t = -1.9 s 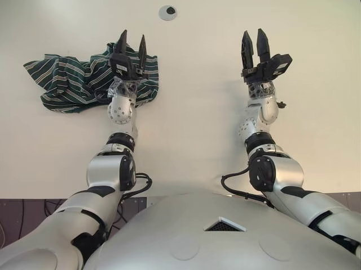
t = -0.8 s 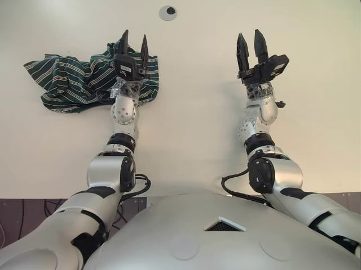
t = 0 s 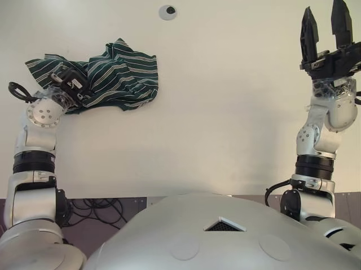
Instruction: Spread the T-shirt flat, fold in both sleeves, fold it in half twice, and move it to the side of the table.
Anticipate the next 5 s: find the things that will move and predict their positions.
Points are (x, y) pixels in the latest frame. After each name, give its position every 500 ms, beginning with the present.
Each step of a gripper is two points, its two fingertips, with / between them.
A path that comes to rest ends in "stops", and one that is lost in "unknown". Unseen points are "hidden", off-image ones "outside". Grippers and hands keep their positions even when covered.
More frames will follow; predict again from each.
green striped T-shirt: (97, 78) (166, 117) (164, 114) (164, 114) (164, 114) (160, 112) (174, 106) (175, 106) (175, 106) (178, 102) (183, 82)
left gripper: (82, 70)/(95, 80) (151, 97)/(157, 106) (120, 62)/(136, 80) (104, 78)/(117, 97) (104, 79)/(117, 97) (107, 85)/(122, 102) (143, 125)/(151, 143) (139, 130)/(144, 146) (138, 133)/(139, 144) (136, 120)/(135, 126) (130, 94)/(130, 100)
right gripper: (309, 6)/(337, 0) (297, 13)/(323, 2) (223, 81)/(237, 62) (214, 157)/(217, 140) (204, 154)/(206, 146) (211, 142)/(212, 139) (244, 107)/(244, 103) (245, 104)/(245, 99) (244, 102)/(245, 98) (248, 93)/(249, 88) (258, 74)/(260, 69)

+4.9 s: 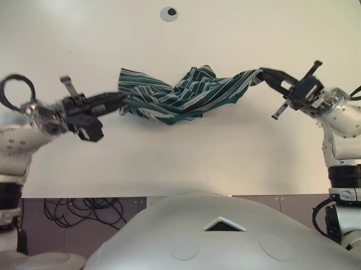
green striped T-shirt: (183, 94) (184, 31) (180, 3) (182, 44) (183, 86) (184, 106) (184, 113) (184, 119) stops
left gripper: (130, 94)/(130, 100) outside outside outside (130, 152)/(129, 155) (125, 148)/(126, 153) (118, 141)/(123, 149) (111, 134)/(119, 146) (110, 138)/(117, 148) (109, 142)/(115, 150) (107, 143)/(114, 151)
right gripper: (258, 74)/(260, 69) outside outside outside (247, 127)/(248, 124) (248, 140)/(248, 133) (249, 161)/(249, 148) (250, 182)/(249, 163) (251, 181)/(250, 163) stops

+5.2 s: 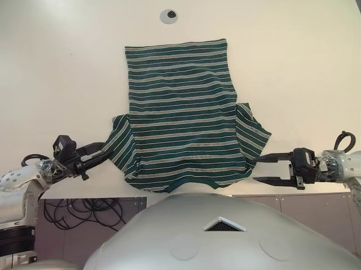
left gripper: (106, 143)/(113, 151) (104, 141)/(112, 150) (72, 89)/(81, 99) (83, 98)/(93, 107) (89, 100)/(98, 109) (92, 99)/(100, 108) (95, 97)/(103, 105) (94, 100)/(104, 109) (99, 112)/(107, 120) (104, 125)/(113, 134) (105, 129)/(113, 137)
right gripper: (253, 178)/(252, 160) (252, 179)/(252, 161) (249, 179)/(249, 161) (248, 178)/(248, 160) (247, 176)/(247, 158) (246, 174)/(246, 156) (245, 173)/(244, 155) (244, 173)/(243, 155) (246, 175)/(245, 157) stops

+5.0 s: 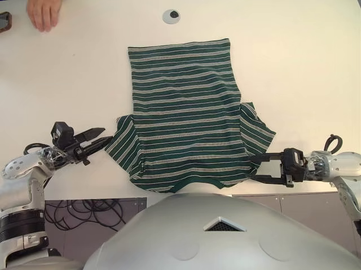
left gripper: (105, 129)/(113, 137) (106, 136)/(115, 148) (107, 144)/(112, 152) (111, 148)/(114, 151) (123, 138)/(125, 141) (155, 134)/(157, 137) (163, 127)/(168, 138) (153, 93)/(164, 106) (145, 66)/(160, 80) (146, 66)/(161, 78) (146, 66)/(162, 77)
right gripper: (247, 177)/(246, 159) (245, 177)/(245, 159) (245, 178)/(245, 160) (245, 178)/(245, 160) (244, 175)/(243, 158) (245, 174)/(245, 156) (270, 121)/(278, 114) (267, 131)/(272, 125) (264, 137)/(267, 134) (262, 132)/(264, 130) (263, 133)/(267, 129)

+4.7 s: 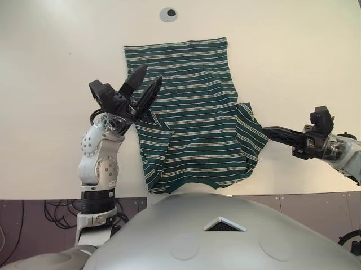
left gripper: (147, 65)/(162, 76) (146, 67)/(161, 77) (146, 68)/(161, 78) (148, 69)/(162, 78) (149, 70)/(163, 79) (149, 68)/(163, 77) (145, 71)/(159, 81) (140, 134)/(147, 151) (145, 164)/(145, 180) (148, 163)/(148, 176) (150, 159)/(150, 169)
right gripper: (261, 130)/(263, 128) (265, 134)/(269, 129) (266, 139)/(272, 132) (261, 142)/(265, 137) (258, 139)/(261, 137) (236, 135)/(239, 132) (213, 135)/(215, 130) (248, 147)/(251, 134) (251, 171)/(251, 156) (247, 170)/(247, 157) (245, 163)/(245, 152)

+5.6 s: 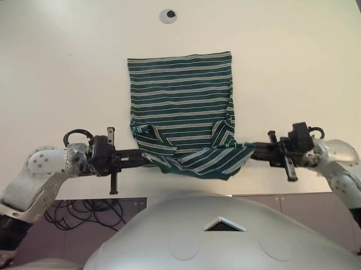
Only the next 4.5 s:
green striped T-shirt: (184, 115) (182, 93) (179, 82) (179, 81) (185, 87) (199, 115) (202, 125) (199, 120) (196, 115) (196, 115)
left gripper: (153, 154)/(153, 161) (143, 72)/(145, 75) (132, 52)/(139, 57) (131, 39)/(143, 56) (150, 63)/(150, 73) (147, 75)/(144, 85) (185, 128)/(182, 146) (176, 131)/(176, 150) (152, 128)/(155, 147) (155, 144)/(154, 157)
right gripper: (244, 154)/(244, 147) (225, 83)/(227, 78) (228, 52)/(234, 48) (216, 48)/(230, 30) (213, 98)/(219, 77) (211, 143)/(215, 117) (232, 150)/(234, 126) (241, 151)/(244, 129) (247, 156)/(249, 134) (243, 160)/(242, 145)

